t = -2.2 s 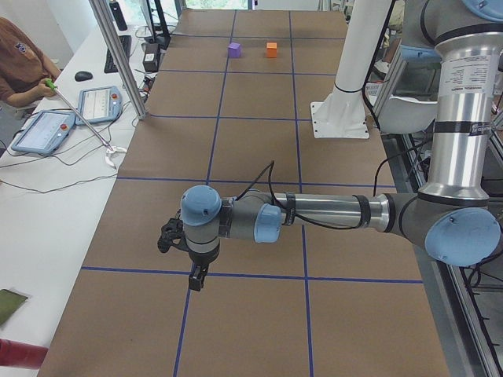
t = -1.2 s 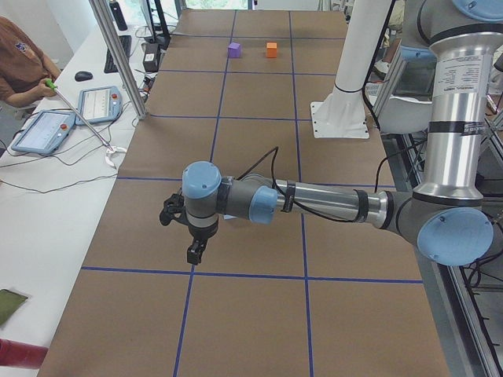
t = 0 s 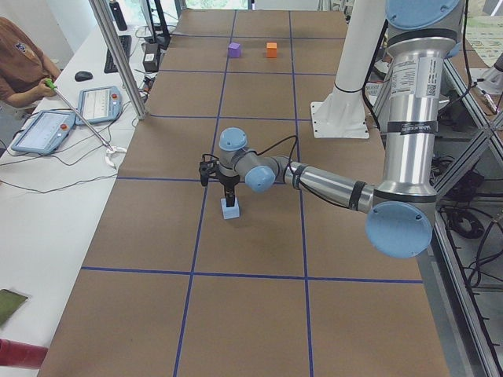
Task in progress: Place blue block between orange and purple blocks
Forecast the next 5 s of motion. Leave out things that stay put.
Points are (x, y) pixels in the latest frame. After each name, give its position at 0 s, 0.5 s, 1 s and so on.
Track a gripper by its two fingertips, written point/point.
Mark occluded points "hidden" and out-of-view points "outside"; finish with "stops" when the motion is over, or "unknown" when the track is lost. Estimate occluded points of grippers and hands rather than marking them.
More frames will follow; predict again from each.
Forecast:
light blue block: (230, 208) (230, 208) (230, 207) (229, 207) (235, 170) (241, 132) (245, 104) (243, 107) (240, 111) stops
robot's left gripper: (228, 207)/(226, 187) (235, 212)/(233, 194) (235, 219)/(233, 201) (233, 214)/(232, 203) (226, 181)/(226, 171) (240, 127)/(241, 119) (248, 109)/(249, 102) (244, 114)/(245, 107) (241, 117)/(242, 111) (242, 119)/(243, 111) (235, 112)/(236, 100)
robot's right gripper: (254, 9)/(253, 3) (254, 9)/(253, 3) (254, 8)/(253, 3) (254, 8)/(253, 3) (254, 8)/(253, 3) (255, 8)/(254, 3) (252, 6)/(252, 0) (248, 1)/outside (246, 8)/(248, 3) (251, 19)/(253, 15) (255, 28)/(257, 24)

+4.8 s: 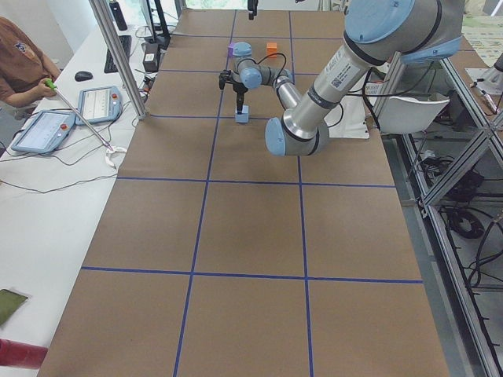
light blue block: (242, 114) (242, 114) (242, 114) (242, 114) (242, 114) (241, 110) (240, 104) (239, 93) (238, 53) (241, 43) (244, 42)
robot's left gripper: (240, 116)/(241, 104) (228, 117)/(228, 104) (217, 151)/(220, 135) (201, 202)/(208, 183) (187, 235)/(197, 214) (186, 237)/(196, 215) (185, 236)/(195, 215) (185, 235)/(195, 213) (189, 233)/(199, 210) (196, 245)/(206, 221) (200, 253)/(209, 228)
robot's right gripper: (253, 24)/(256, 21) (257, 41)/(259, 36) (255, 77)/(256, 68) (247, 103)/(248, 92) (245, 114)/(245, 102) (247, 121)/(247, 110) (247, 123)/(247, 115) (245, 105)/(245, 98) (243, 62)/(244, 57) (247, 44)/(247, 39) (249, 47)/(248, 42)

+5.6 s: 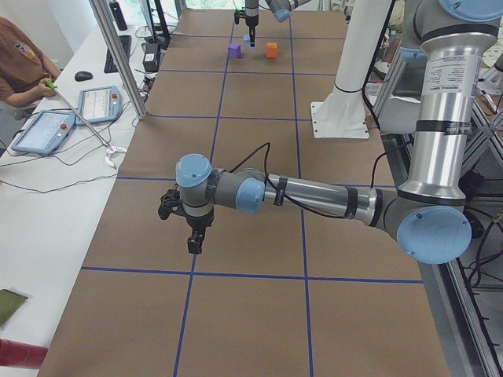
robot's left gripper: (198, 252)/(208, 227) (195, 253)/(205, 229) (195, 254)/(205, 231) (195, 255)/(205, 231) (193, 254)/(203, 230) (193, 254)/(203, 230) (193, 254)/(203, 230) (193, 254)/(203, 230) (194, 258)/(206, 235) (199, 276)/(211, 250) (207, 281)/(218, 254)
robot's right gripper: (254, 51)/(253, 46) (255, 53)/(255, 48) (256, 56)/(256, 51) (256, 58)/(256, 52) (256, 58)/(256, 53) (256, 58)/(256, 52) (252, 52)/(252, 44) (246, 26)/(244, 18) (252, 10)/(249, 5) (258, 11)/(255, 6) (259, 11)/(256, 6)

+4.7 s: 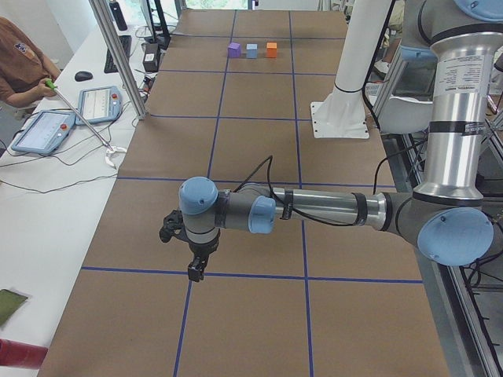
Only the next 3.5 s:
robot's left gripper: (202, 279)/(214, 252) (208, 282)/(219, 254) (208, 284)/(220, 256) (208, 284)/(219, 256) (206, 283)/(218, 255) (206, 282)/(217, 255) (207, 284)/(217, 257) (211, 286)/(214, 257)

